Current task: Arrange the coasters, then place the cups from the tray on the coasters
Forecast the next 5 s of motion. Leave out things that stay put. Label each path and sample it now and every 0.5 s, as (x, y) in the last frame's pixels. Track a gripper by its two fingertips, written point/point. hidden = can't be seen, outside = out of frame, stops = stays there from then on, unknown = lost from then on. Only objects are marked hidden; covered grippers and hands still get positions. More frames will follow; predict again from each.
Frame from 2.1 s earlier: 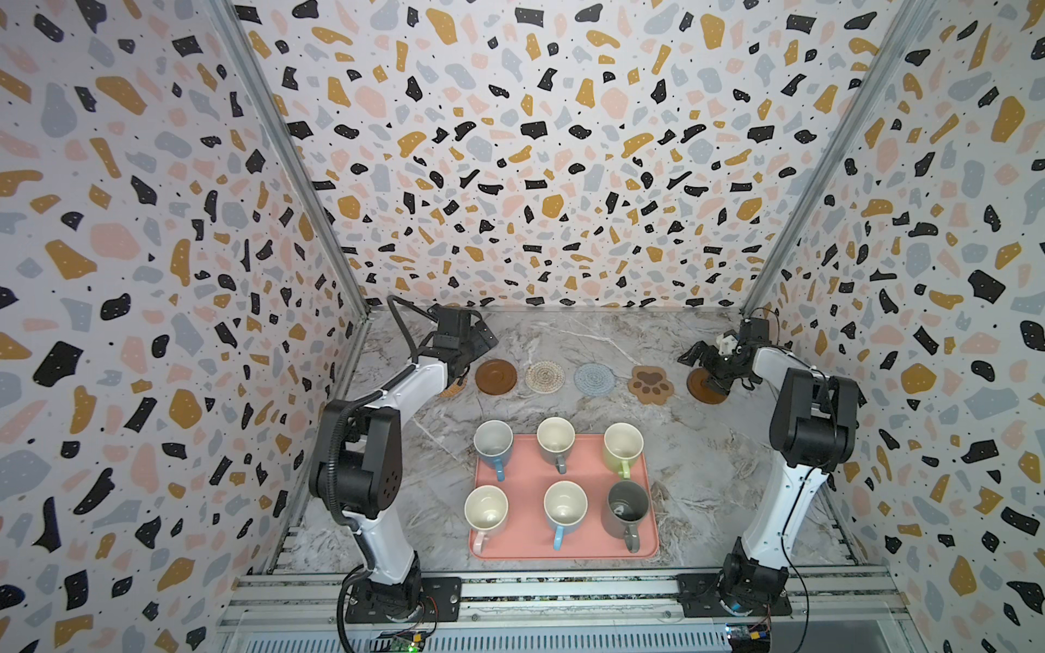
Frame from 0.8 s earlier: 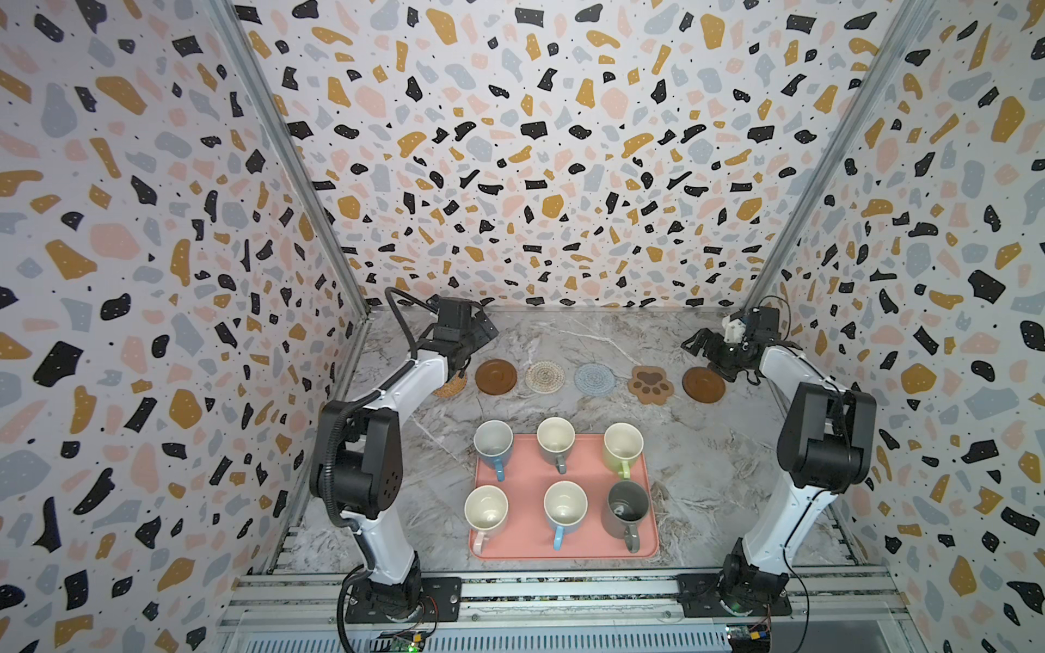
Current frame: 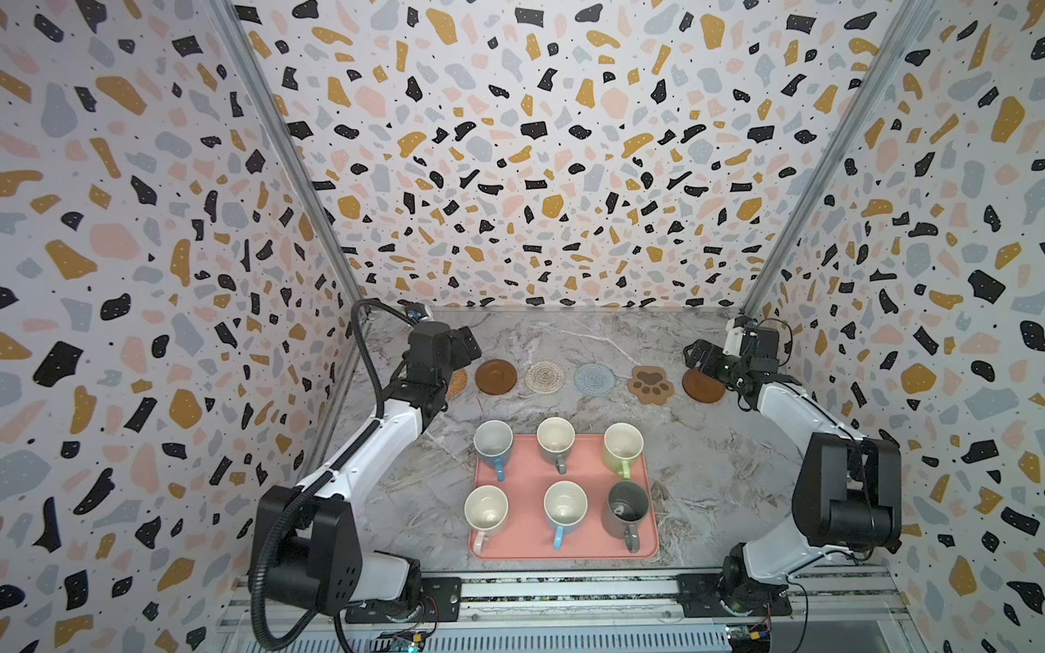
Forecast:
robot's left gripper: (431, 346)/(468, 331) (418, 352)/(458, 338) (416, 356)/(456, 343) (421, 355)/(461, 343) (422, 369)/(461, 355) (418, 372)/(458, 358) (422, 377)/(461, 364) stops
robot's right gripper: (687, 347)/(716, 362) (667, 345)/(703, 354) (643, 359)/(680, 365) (628, 374)/(665, 377) (619, 386)/(656, 386) (620, 411)/(658, 409) (616, 443)/(655, 443) (613, 455)/(652, 455) (611, 459)/(649, 458) (620, 458)/(654, 458) (625, 458)/(648, 457)

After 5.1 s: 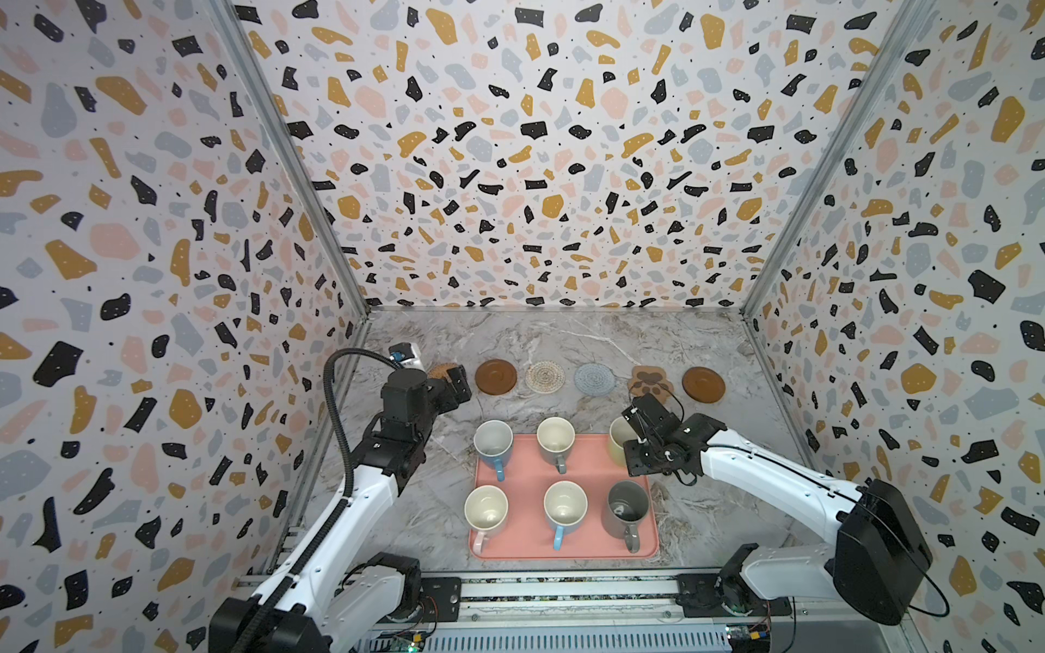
light green mug: (627, 441) (627, 439) (626, 437) (621, 429) (620, 415) (629, 400) (644, 386) (658, 372) (676, 367) (694, 365) (707, 366)
robot's right gripper: (625, 458)/(646, 457) (625, 457)/(636, 456) (626, 457)/(631, 456) (623, 446)/(628, 445) (622, 432)/(627, 431) (634, 415)/(640, 414) (643, 390)/(648, 390) (659, 381)/(664, 382) (701, 372)/(706, 372) (705, 377)/(710, 377) (712, 376)/(717, 375)

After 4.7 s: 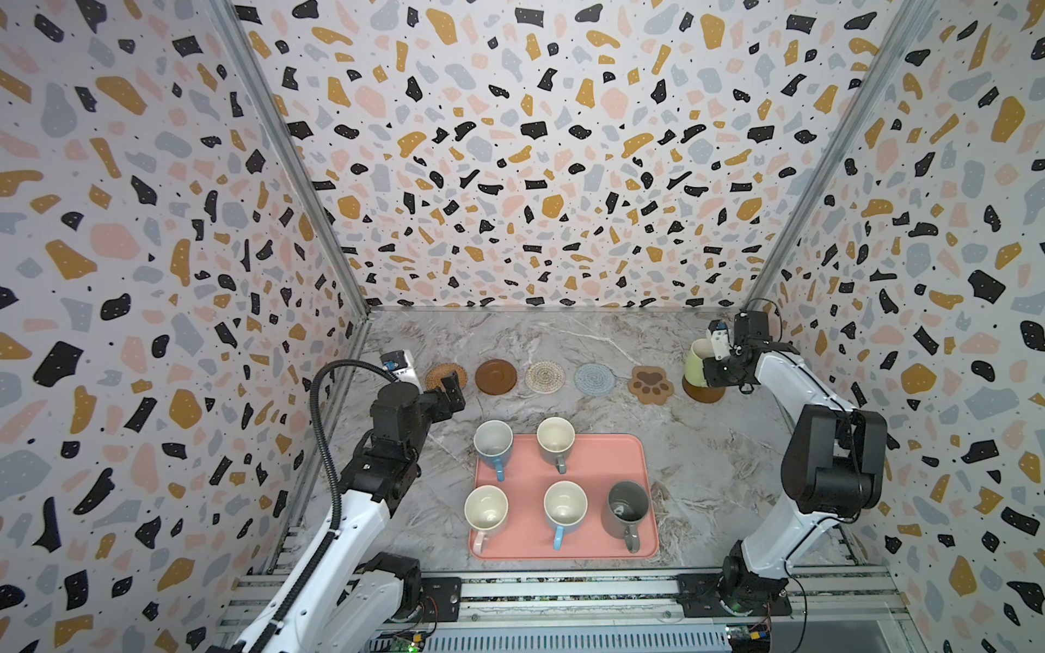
robot's right gripper: (708, 373)/(713, 372) (718, 377)/(722, 376) (718, 377)/(723, 377) (717, 377)/(721, 377) (716, 380)/(721, 380) (715, 381)/(719, 381) (714, 382)/(719, 381) (709, 383)/(723, 383) (712, 379)/(732, 379) (716, 355)/(740, 355) (638, 362)/(662, 359)

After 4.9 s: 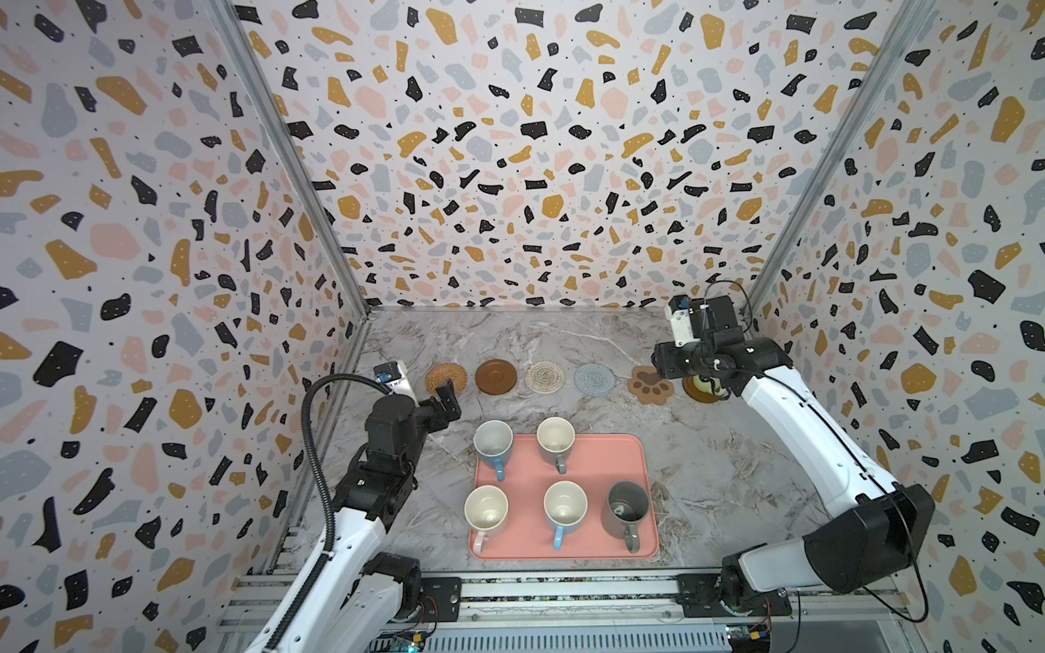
robot's right gripper: (652, 357)/(676, 355) (587, 387)/(611, 383) (558, 421)/(584, 416) (554, 446)/(580, 440) (552, 457)/(576, 452) (554, 462)/(575, 457) (560, 459)/(573, 455) (559, 461)/(567, 458) (560, 460)/(566, 458) (562, 453)/(567, 452) (563, 446)/(568, 445)

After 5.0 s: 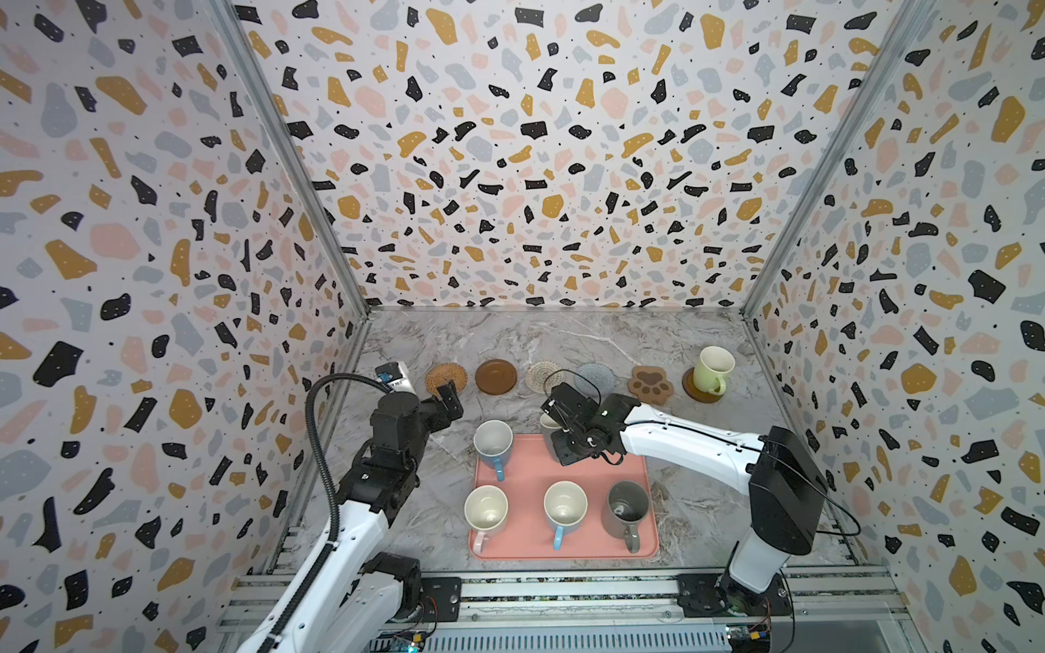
grey mug with cream interior: (557, 429) (560, 432) (564, 436) (566, 439) (565, 438) (565, 433) (570, 406) (643, 364) (653, 361) stops
robot's right gripper: (563, 446)/(568, 445) (567, 455)/(572, 453) (569, 457)/(575, 455) (570, 462)/(581, 458) (569, 456)/(575, 454) (570, 452)/(575, 450) (574, 426)/(579, 424) (640, 384)/(645, 384) (653, 379)/(658, 379) stops

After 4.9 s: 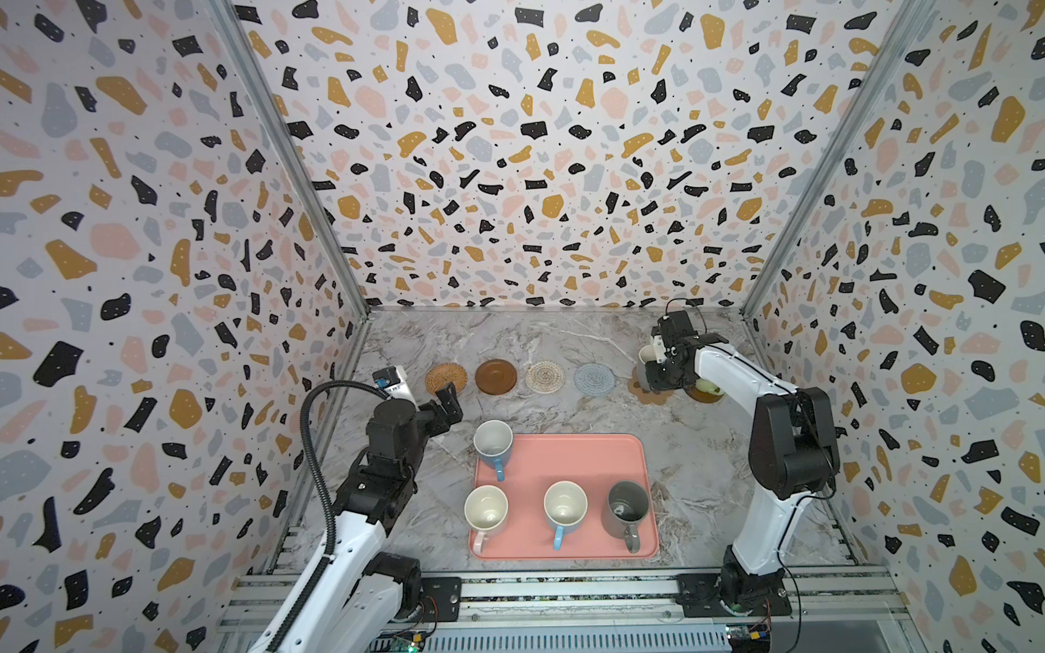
robot's left gripper: (412, 400)/(452, 385) (412, 400)/(452, 385) (412, 401)/(452, 387) (414, 402)/(453, 388) (413, 402)/(452, 388) (413, 402)/(452, 388) (412, 405)/(453, 392) (416, 408)/(458, 397) (447, 422)/(489, 419) (484, 436)/(524, 440) (486, 458)/(524, 458)
robot's right gripper: (655, 381)/(660, 380) (656, 381)/(661, 381) (657, 382)/(662, 382) (657, 384)/(662, 384) (655, 381)/(669, 381) (664, 367)/(682, 367) (649, 372)/(668, 370) (637, 378)/(656, 376) (630, 383)/(649, 381) stops

